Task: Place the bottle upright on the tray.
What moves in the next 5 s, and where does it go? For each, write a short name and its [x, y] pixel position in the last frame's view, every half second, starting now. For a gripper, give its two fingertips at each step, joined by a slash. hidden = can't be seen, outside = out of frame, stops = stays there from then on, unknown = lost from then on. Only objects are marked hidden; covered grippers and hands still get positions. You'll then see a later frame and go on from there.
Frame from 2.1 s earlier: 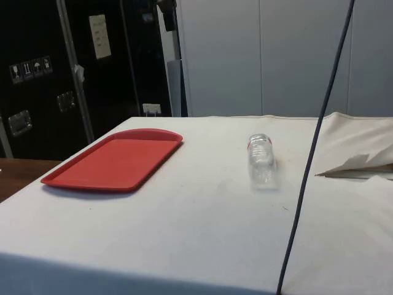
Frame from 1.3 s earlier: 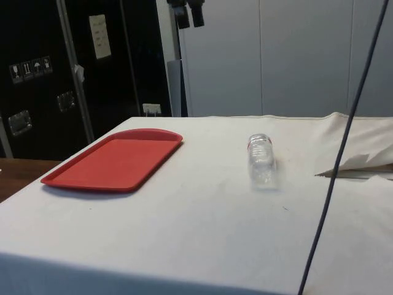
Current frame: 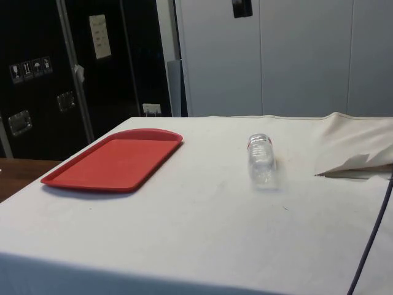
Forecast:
black two-finger gripper: [239, 17]/[247, 15] [249, 16]/[255, 14] [253, 30]/[259, 27] [257, 43]/[262, 39] [260, 55]/[264, 50] [262, 64]/[266, 58] [260, 67]/[264, 61] [257, 77]/[262, 70] [258, 95]/[262, 85] [259, 112]/[263, 101] [259, 126]/[264, 114]

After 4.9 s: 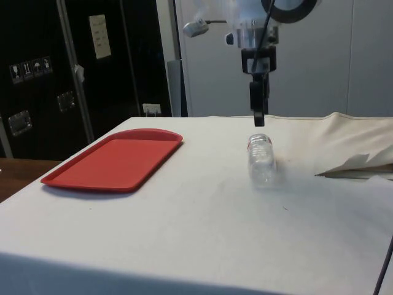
black two-finger gripper: [259, 125]/[263, 114] [259, 128]/[264, 116] [258, 129]/[266, 117] [255, 128]/[267, 116] [252, 127]/[268, 115] [250, 126]/[268, 115] [247, 124]/[268, 115] [246, 124]/[269, 115] [245, 124]/[271, 116] [245, 124]/[273, 116] [244, 125]/[275, 117]

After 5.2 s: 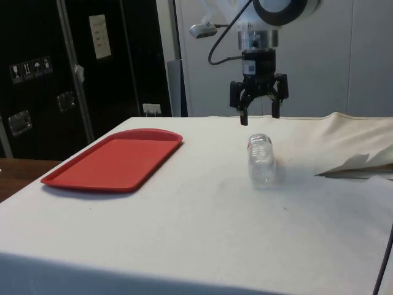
black two-finger gripper: [244, 125]/[276, 117] [245, 125]/[278, 119] [245, 126]/[280, 120] [245, 127]/[281, 121] [244, 127]/[281, 122] [243, 128]/[281, 123] [242, 125]/[280, 122] [241, 124]/[278, 121] [239, 125]/[276, 123] [240, 131]/[277, 129] [240, 137]/[278, 135]

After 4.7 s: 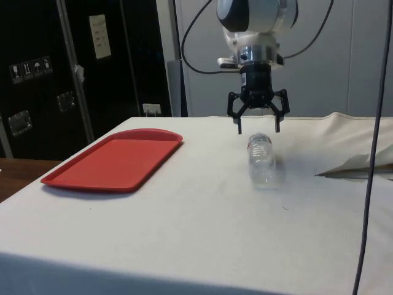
clear plastic bottle: [262, 160] [262, 160] [262, 160] [262, 160] [262, 160] [262, 160] [262, 160] [262, 159] [264, 154] [259, 151] [247, 140]
black two-finger gripper: [240, 133]/[278, 132] [241, 140]/[278, 138] [241, 145]/[279, 143] [242, 149]/[280, 147] [242, 152]/[280, 150] [243, 154]/[281, 152] [243, 155]/[281, 153] [246, 156]/[279, 154] [252, 156]/[272, 154] [249, 154]/[266, 153] [238, 142]/[255, 141]

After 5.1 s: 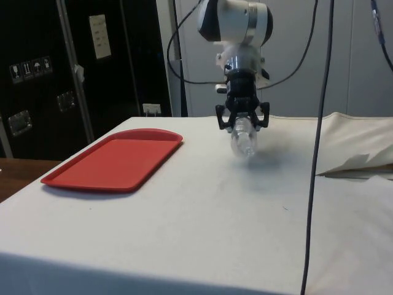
clear plastic bottle: [244, 137] [240, 128] [236, 119] [231, 102] [227, 88] [221, 81] [213, 79] [204, 76] [200, 78] [196, 79] [185, 82]
black two-finger gripper: [235, 140]/[253, 138] [231, 129]/[249, 128] [227, 119]/[244, 119] [223, 102]/[241, 102] [219, 89]/[238, 88] [214, 81]/[232, 80] [206, 77]/[224, 76] [198, 74]/[216, 72] [193, 75]/[211, 73] [190, 75]/[207, 74] [180, 77]/[197, 77]

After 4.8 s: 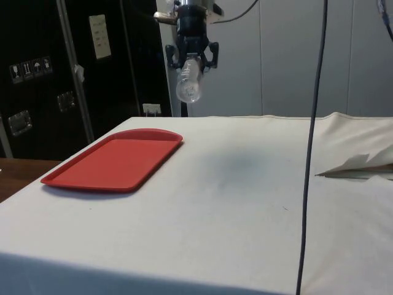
clear plastic bottle: [190, 81] [179, 84] [168, 88] [158, 90] [154, 91] [151, 91] [149, 91] [148, 90] [147, 89] [145, 88] [140, 87]
black two-finger gripper: [184, 76]/[201, 75] [174, 79]/[192, 79] [163, 80]/[181, 82] [154, 81]/[172, 83] [149, 80]/[167, 82] [144, 80]/[162, 81] [141, 80]/[159, 80] [139, 79]/[157, 78] [137, 78]/[155, 76] [134, 77]/[152, 75] [128, 77]/[147, 74]

